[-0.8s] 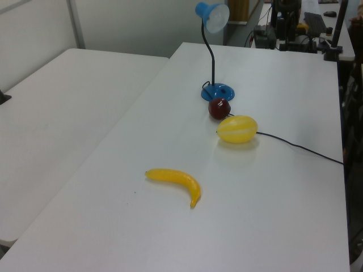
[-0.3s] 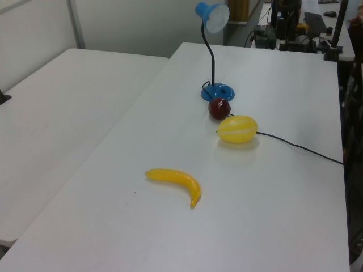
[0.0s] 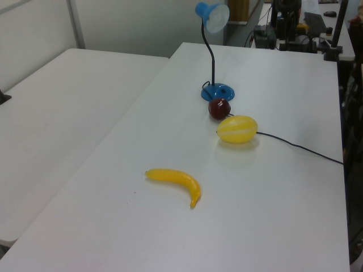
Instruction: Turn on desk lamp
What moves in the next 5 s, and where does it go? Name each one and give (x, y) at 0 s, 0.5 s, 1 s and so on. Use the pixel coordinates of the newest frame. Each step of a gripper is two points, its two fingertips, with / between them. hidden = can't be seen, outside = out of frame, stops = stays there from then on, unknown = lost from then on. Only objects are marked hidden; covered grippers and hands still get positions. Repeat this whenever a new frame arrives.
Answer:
gripper: (291, 41)/(284, 50) (292, 40)/(284, 49) (291, 45)/(286, 51) (284, 48)/(284, 48) (264, 51)/(264, 51) (249, 60)/(249, 60) (237, 71)/(237, 71) (230, 78)/(230, 78) (228, 85)/(228, 85) (221, 88)/(221, 88) (220, 88)/(220, 88)

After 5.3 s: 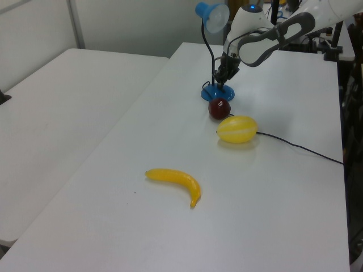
gripper: (219, 88)/(219, 88) (219, 87)/(219, 88) (221, 88)/(221, 88) (223, 88)/(223, 88) (224, 89)/(224, 89) (224, 89)/(224, 89) (224, 89)/(224, 89) (224, 89)/(224, 89) (224, 89)/(223, 89) (230, 80)/(230, 80) (251, 71)/(251, 71)

